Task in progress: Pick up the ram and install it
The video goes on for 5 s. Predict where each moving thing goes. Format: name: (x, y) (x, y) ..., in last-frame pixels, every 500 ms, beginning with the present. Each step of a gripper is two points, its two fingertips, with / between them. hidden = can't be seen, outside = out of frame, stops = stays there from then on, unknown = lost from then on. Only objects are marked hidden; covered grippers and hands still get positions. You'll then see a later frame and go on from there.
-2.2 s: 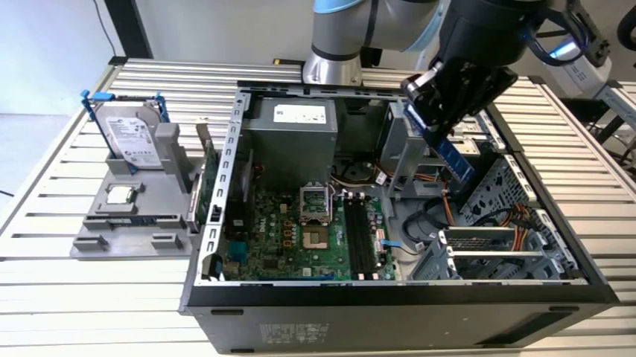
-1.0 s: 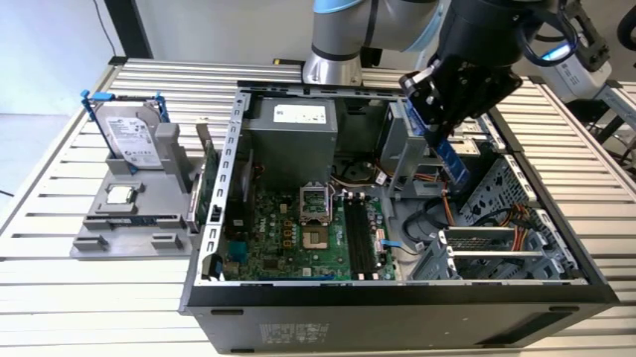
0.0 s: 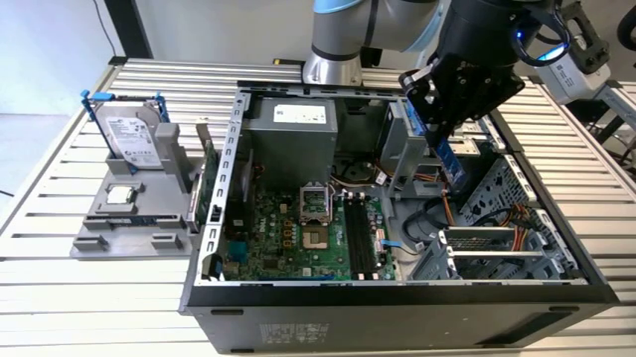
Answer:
blue RAM stick: (436, 140) (436, 140) (436, 140) (434, 141) (431, 144) (430, 145) (429, 146) (428, 148) (426, 150) (425, 152) (422, 156)
gripper: (434, 141)/(434, 141) (434, 141)/(434, 141) (434, 141)/(434, 141) (431, 143)/(431, 143) (429, 147)/(429, 147) (429, 149)/(429, 149) (428, 149)/(428, 149) (428, 149)/(428, 149) (428, 150)/(428, 150) (426, 154)/(426, 154) (424, 158)/(424, 158)

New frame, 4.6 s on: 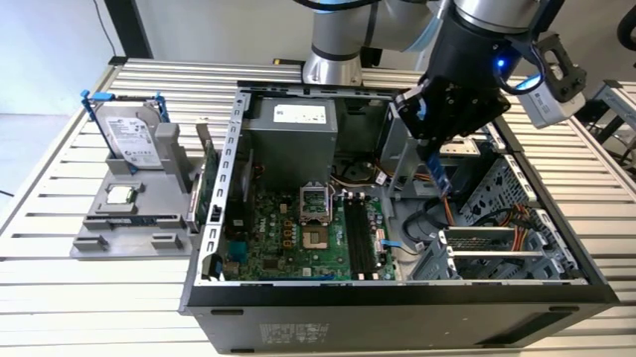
blue RAM stick: (424, 153) (421, 157) (418, 161) (415, 165) (412, 170) (409, 174) (405, 178) (401, 183) (398, 186) (395, 189) (391, 193)
gripper: (426, 155)/(426, 155) (424, 159)/(424, 159) (422, 163)/(422, 163) (418, 168)/(418, 168) (414, 172)/(414, 172) (413, 176)/(413, 176) (410, 179)/(410, 179) (407, 183)/(407, 183) (404, 185)/(404, 185) (400, 188)/(400, 188) (397, 191)/(397, 191)

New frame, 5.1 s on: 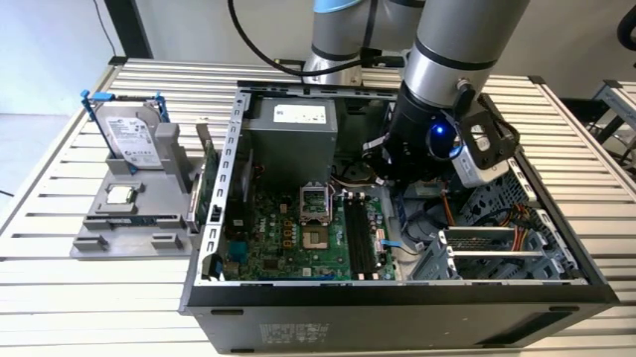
blue RAM stick: (391, 193) (389, 195) (387, 197) (385, 199) (382, 202) (379, 204) (377, 207) (376, 210) (374, 213) (373, 216) (372, 218)
gripper: (396, 192)/(396, 192) (394, 193)/(394, 193) (393, 195)/(393, 195) (391, 199)/(391, 199) (387, 202)/(387, 202) (384, 204)/(384, 204) (382, 206)/(382, 206) (381, 210)/(381, 210) (378, 214)/(378, 214) (377, 218)/(377, 218) (376, 220)/(376, 220)

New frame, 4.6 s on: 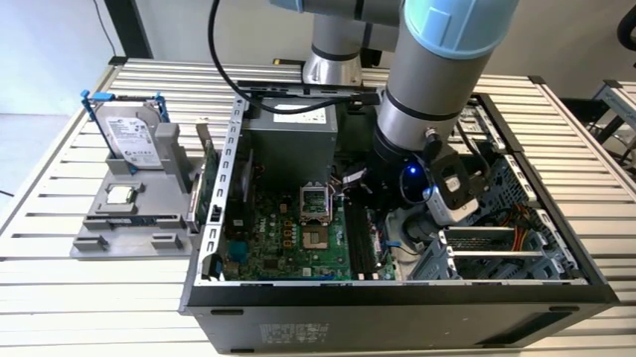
gripper: (377, 218)/(377, 218) (376, 221)/(376, 221) (375, 223)/(375, 223) (374, 225)/(374, 225) (373, 226)/(373, 226) stops

